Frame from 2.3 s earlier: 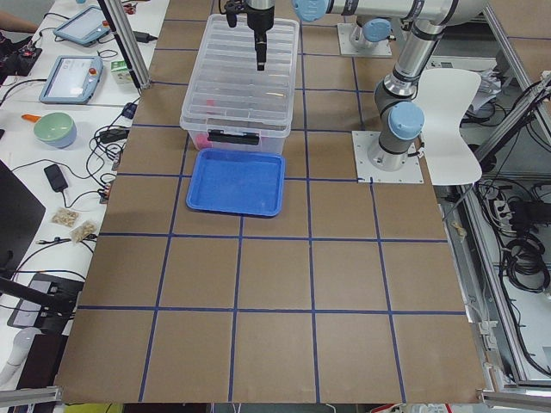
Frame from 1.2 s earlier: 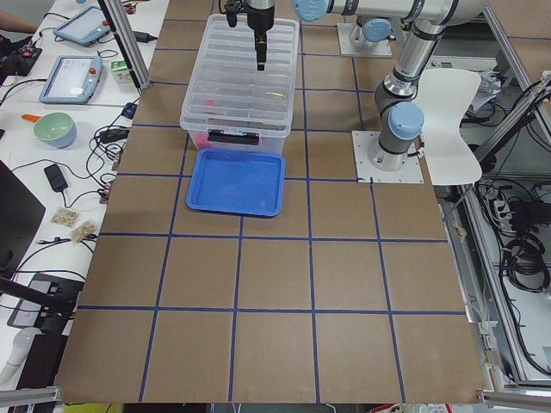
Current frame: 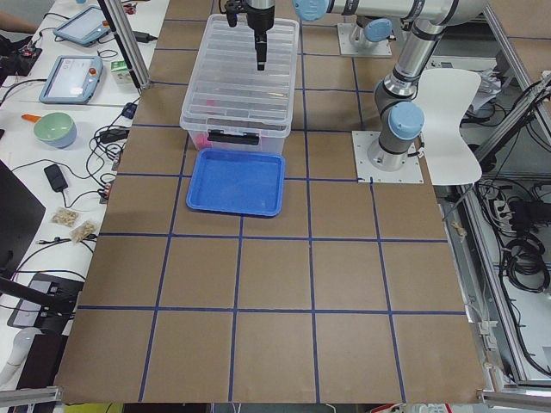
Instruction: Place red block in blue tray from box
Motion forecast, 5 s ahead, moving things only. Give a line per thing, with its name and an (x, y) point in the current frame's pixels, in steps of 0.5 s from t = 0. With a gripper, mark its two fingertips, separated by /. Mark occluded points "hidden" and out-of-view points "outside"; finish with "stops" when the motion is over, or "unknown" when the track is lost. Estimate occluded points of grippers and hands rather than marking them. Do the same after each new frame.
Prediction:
clear plastic box lid: (244, 71) (244, 71) (245, 67) (246, 61) (247, 56) (247, 50) (249, 43) (250, 39) stops
robot's right gripper: (251, 21)/(252, 10) (250, 22)/(251, 11) (250, 21)/(251, 10) (249, 18)/(251, 6) (248, 13)/(249, 1) (249, 7)/outside (250, 4)/outside outside outside outside outside

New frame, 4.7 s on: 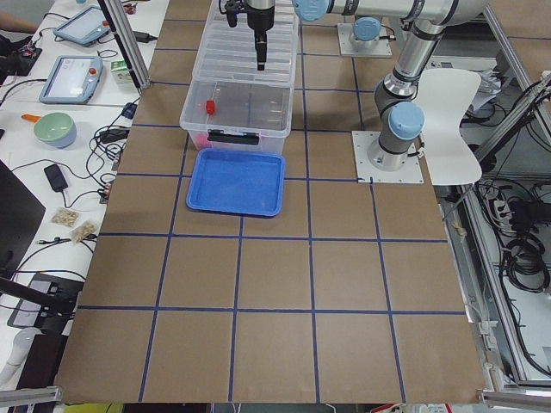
robot's left gripper: (261, 71)/(260, 54) (262, 75)/(261, 58) (265, 89)/(263, 72) (257, 106)/(257, 90) (256, 120)/(256, 104) (257, 123)/(256, 107) (259, 126)/(258, 110) (260, 130)/(259, 114) (261, 133)/(260, 117) (262, 138)/(260, 122) (262, 141)/(260, 125)

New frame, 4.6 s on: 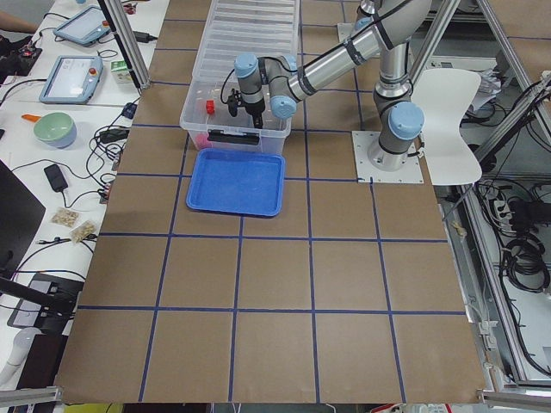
red block: hidden hidden hidden hidden (252, 121) (246, 131) (240, 140) (240, 156) (240, 172) (241, 188) (241, 189)
robot's left gripper: (262, 138)/(260, 122) (262, 141)/(260, 125) (261, 139)/(261, 132) (258, 131)/(258, 125) (256, 113)/(255, 106) (246, 104)/(246, 97) (243, 149)/(244, 141) (238, 180)/(240, 172) (241, 192)/(243, 185) (241, 195)/(244, 180) (241, 172)/(244, 151)
robot's right gripper: outside outside outside outside outside outside outside outside outside outside (257, 0)/outside

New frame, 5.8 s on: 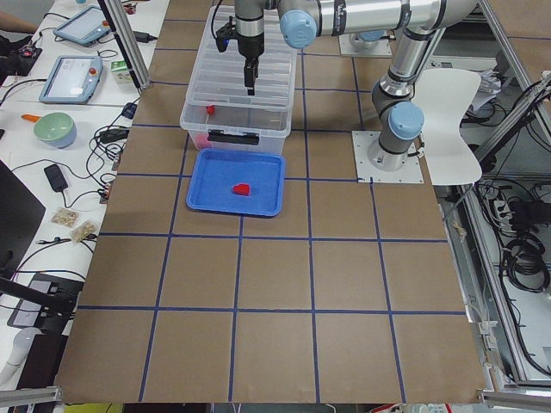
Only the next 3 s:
clear plastic box lid: (246, 56) (245, 63) (244, 71) stops
robot's left gripper: (252, 95)/(255, 79) (261, 75)/(263, 60) (260, 73)/(259, 56) (260, 74)/(259, 56) (260, 69)/(260, 52) stops
robot's right gripper: (255, 10)/outside (254, 15)/(255, 4) (253, 18)/(255, 7) (253, 19)/(254, 8) (251, 7)/outside outside outside

